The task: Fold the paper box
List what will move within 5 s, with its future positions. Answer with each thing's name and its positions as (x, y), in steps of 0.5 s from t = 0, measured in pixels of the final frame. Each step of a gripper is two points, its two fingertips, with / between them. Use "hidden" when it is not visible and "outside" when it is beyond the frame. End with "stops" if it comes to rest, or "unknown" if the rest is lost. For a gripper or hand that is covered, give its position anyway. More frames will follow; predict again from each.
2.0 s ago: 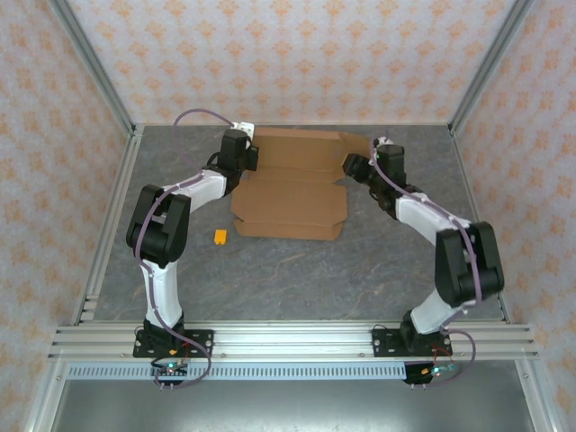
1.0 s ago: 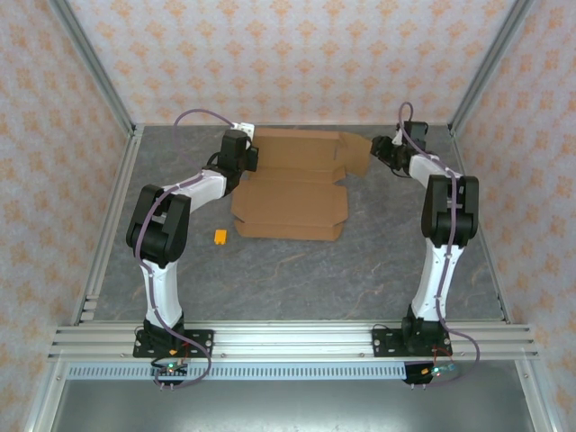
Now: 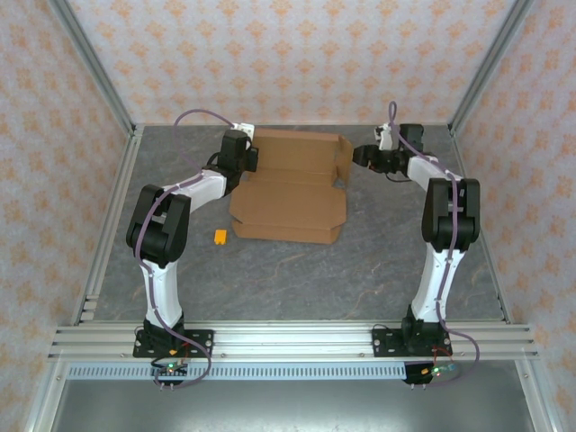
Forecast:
robot's right gripper: (350, 157)/(358, 160) (344, 167)/(352, 169) (336, 169)/(343, 169) (331, 162)/(339, 162) (329, 160)/(340, 158) (327, 156)/(336, 154) (329, 153)/(333, 152) (327, 147)/(334, 146) (332, 145)/(333, 145) (334, 145)/(336, 145) (326, 144)/(335, 144)

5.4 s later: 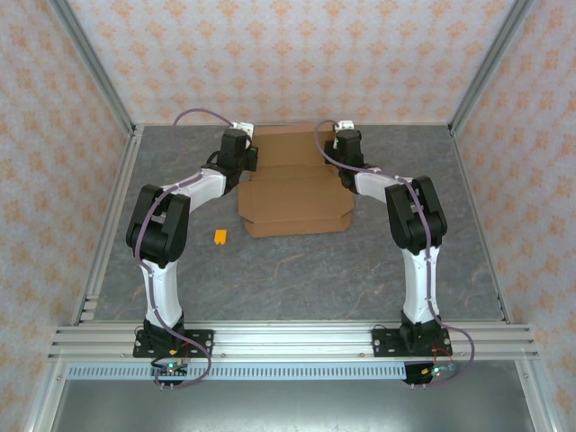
brown cardboard box: (294, 181) (297, 181) (297, 182) (295, 183) (294, 184) (299, 190) (306, 197) (308, 200) (309, 200) (311, 196) (323, 188)
robot's left gripper: (245, 148)/(246, 148) (247, 149)/(248, 149) (247, 149)/(248, 149) (247, 149)/(248, 149) (247, 149)/(248, 149) (248, 150)/(249, 150) (250, 166)/(251, 166) (244, 182)/(245, 181) (242, 186)/(243, 185) (244, 187)/(245, 187) (234, 202)/(254, 193)
robot's right gripper: (330, 143)/(336, 143) (337, 143)/(339, 143) (335, 142)/(344, 142) (328, 144)/(346, 144) (327, 157)/(351, 156) (353, 165)/(377, 169) (352, 187)/(377, 193) (355, 201)/(381, 206) (354, 228)/(375, 239) (336, 228)/(345, 238) (353, 215)/(354, 215)

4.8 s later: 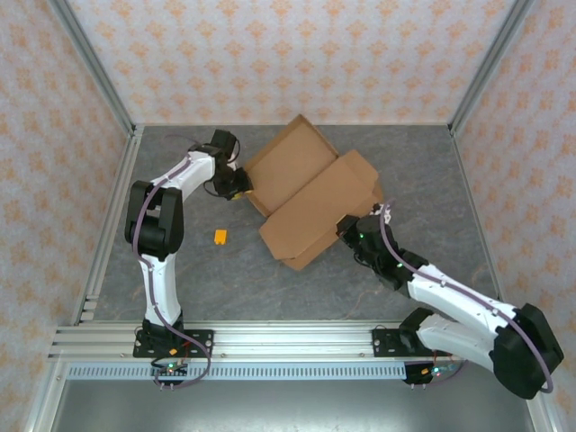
brown cardboard box: (313, 192) (338, 183) (333, 187) (328, 189) (323, 188) (320, 189) (316, 190) (314, 194) stops
small yellow block: (220, 237) (220, 237) (220, 237) (220, 237) (220, 237) (220, 237) (220, 237) (220, 237) (221, 237) (221, 235) (250, 231)
robot's left gripper: (241, 195)/(249, 191) (233, 202)/(254, 192) (226, 197)/(248, 190) (224, 201)/(247, 196) (229, 201)/(252, 197) (229, 207)/(251, 202) (212, 219)/(236, 215) (199, 233)/(222, 228) (213, 233)/(231, 233) (217, 233)/(226, 232) (264, 207)/(273, 208)
robot's right gripper: (343, 220)/(343, 220) (374, 202)/(374, 202) (365, 183)/(365, 183) (363, 171)/(364, 171) (343, 158)/(355, 156) (345, 161)/(347, 160) (338, 156)/(338, 156) (328, 159)/(328, 159) stops

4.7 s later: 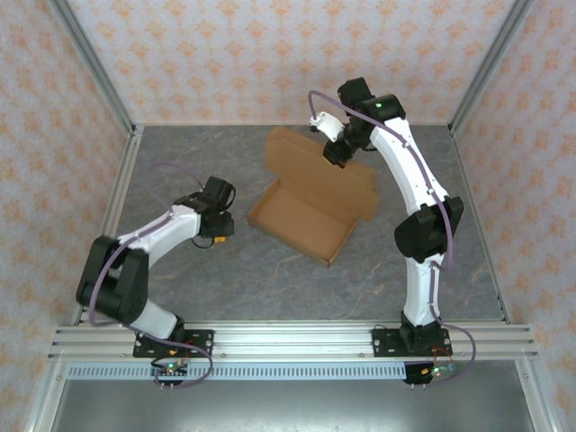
brown cardboard box: (313, 195) (313, 195) (313, 194) (313, 197) (313, 205) (312, 209) (311, 209) (309, 207) stops
small yellow block: (220, 235) (265, 229) (292, 225) (293, 227) (298, 237) (299, 242) (298, 243) (298, 242) stops
robot's left gripper: (216, 229)/(225, 228) (287, 206)/(295, 208) (281, 215)/(301, 218) (229, 209)/(251, 207) (219, 196)/(242, 198) (238, 168)/(256, 182) (257, 171)/(261, 176) (259, 175)/(260, 175) stops
robot's right gripper: (328, 158)/(328, 158) (328, 158)/(328, 157) (328, 158)/(328, 157) (326, 157)/(327, 157) (322, 167)/(322, 167) (320, 170)/(320, 170) (318, 170)/(318, 169) (318, 169)/(318, 167) (316, 159)/(328, 142) (365, 163)/(387, 154) (360, 185)/(380, 179)

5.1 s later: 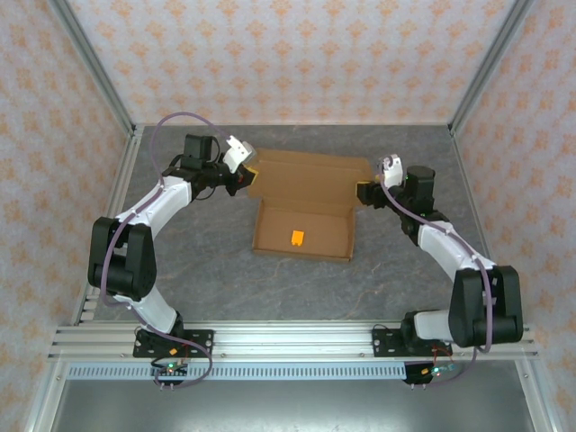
brown cardboard box: (308, 203) (308, 199) (307, 195) (305, 192) (306, 193) (302, 191) (305, 192) (302, 186) (298, 188) (298, 193) (296, 203)
small yellow block: (297, 238) (299, 232) (297, 229) (295, 225) (298, 227) (294, 222) (297, 223) (295, 215) (292, 213) (292, 215) (290, 218)
robot's left gripper: (256, 173)/(257, 173) (256, 171)/(256, 171) (258, 166)/(258, 166) (255, 163)/(255, 163) (253, 165)/(255, 166) (251, 165)/(251, 165) (255, 166)/(256, 166) (253, 166)/(253, 166) (249, 168)/(249, 168) (249, 174)/(249, 174) (247, 180)/(247, 180)
robot's right gripper: (359, 184)/(376, 178) (361, 183)/(365, 181) (358, 182)/(359, 182) (353, 178)/(353, 178) (354, 178)/(354, 178) (351, 176)/(351, 176) (353, 176)/(353, 176) (349, 168)/(349, 168) (343, 170)/(343, 170) (344, 176)/(344, 176) (342, 186)/(344, 186)

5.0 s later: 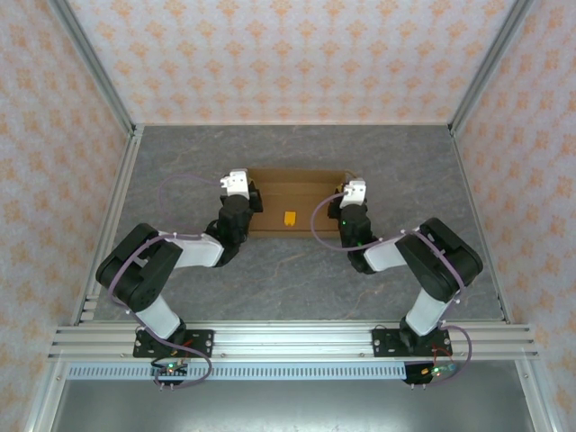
brown cardboard box: (296, 203) (296, 208) (295, 212) (294, 215) (294, 213) (293, 211) (292, 209) (292, 209) (291, 210) (289, 204) (289, 202)
robot's left gripper: (247, 180)/(247, 180) (246, 188)/(246, 188) (245, 191)/(246, 190) (244, 191)/(245, 191) (241, 191)/(242, 191) (240, 191)/(241, 191) (240, 191)/(241, 191) (240, 191)/(241, 191) (240, 191)/(241, 191) (235, 200)/(243, 199) (220, 211)/(233, 209)
robot's right gripper: (342, 186)/(344, 186) (343, 194)/(345, 194) (343, 199)/(348, 199) (345, 205)/(358, 205) (344, 211)/(362, 212) (354, 204)/(375, 205) (324, 167)/(347, 161) (296, 188)/(312, 168) (296, 198)/(304, 180) (301, 204)/(306, 192) (301, 207)/(306, 196)

